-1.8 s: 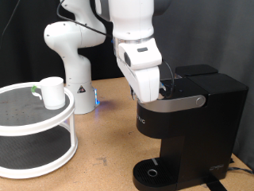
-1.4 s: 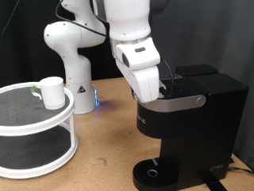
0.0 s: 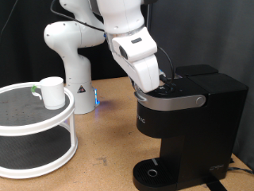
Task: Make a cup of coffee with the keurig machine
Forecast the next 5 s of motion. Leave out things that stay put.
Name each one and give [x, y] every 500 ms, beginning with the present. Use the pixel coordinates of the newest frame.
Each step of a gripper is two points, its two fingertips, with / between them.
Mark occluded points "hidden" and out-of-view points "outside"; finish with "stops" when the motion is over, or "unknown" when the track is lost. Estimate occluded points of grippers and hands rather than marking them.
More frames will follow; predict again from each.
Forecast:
white robot gripper: [140, 91]/[138, 89] [150, 74]/[148, 72] [151, 60]/[148, 59] [141, 55]/[139, 53] [123, 49]/[122, 47] [107, 42]/[107, 40] [89, 35]/[90, 33] [71, 29]/[72, 27] [53, 24]/[54, 23] [29, 21]/[31, 19] [22, 26]/[24, 23]

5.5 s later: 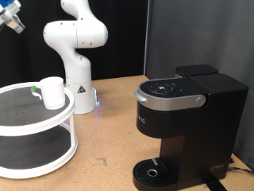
white mug with green tape on handle: [52, 93] [52, 93] [52, 93] [52, 93] [52, 93] [52, 93] [52, 93] [52, 93] [51, 92] [48, 81] [49, 72]
white robot gripper: [20, 32]/[23, 28] [23, 44]/[26, 40] [26, 56]/[30, 51] [30, 68]/[34, 61] [32, 80]/[38, 69] [34, 90]/[40, 77] [33, 94]/[40, 82] [34, 91]/[38, 84] [35, 88]/[37, 85] [32, 77]/[34, 74] [32, 69]/[34, 66]

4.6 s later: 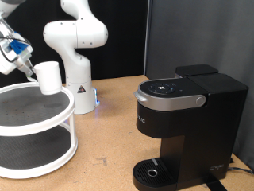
white mug with green tape on handle: [48, 78] [50, 71] [62, 80] [74, 89] [87, 97] [98, 107] [109, 116] [118, 125] [121, 131] [124, 137] [129, 142]
white robot gripper: [31, 74]/[33, 71] [33, 68]/[35, 64] [45, 75]/[47, 71] [58, 82]/[60, 79] [70, 89]/[73, 86] [82, 98]/[85, 94] [94, 106]/[96, 103] [104, 115]/[107, 112] [107, 121]/[110, 118] [110, 127]/[113, 124] [114, 132]/[118, 130]

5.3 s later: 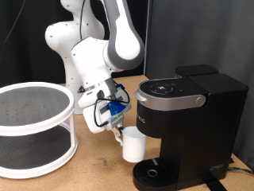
white mug with green tape on handle: [133, 144] [140, 148] [144, 152] [147, 156] [148, 157] [149, 162] stops
white robot gripper: [118, 135]/[121, 132] [125, 138]/[128, 136] [129, 143]/[133, 140] [132, 146]/[135, 143] [133, 148]/[136, 145] [129, 151]/[139, 141] [119, 149]/[133, 134] [112, 143]/[126, 127] [107, 133]/[124, 117] [107, 116]/[123, 99] [113, 102]/[127, 86]

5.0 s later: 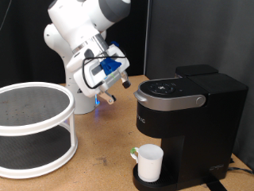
white robot gripper: [113, 102]/[127, 86] [115, 74]/[129, 59] [117, 57]/[132, 43] [128, 45]/[135, 36] [140, 34]/[138, 31] [150, 24]/[140, 29] [162, 31]/[144, 31] [173, 46]/[153, 43] [176, 61]/[157, 57] [171, 72]/[159, 69] [165, 81]/[159, 78]

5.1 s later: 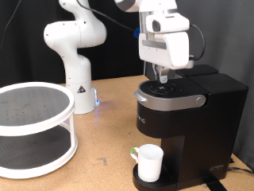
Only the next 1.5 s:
white robot gripper: [164, 82]/[159, 80] [163, 90]/[160, 88] stops

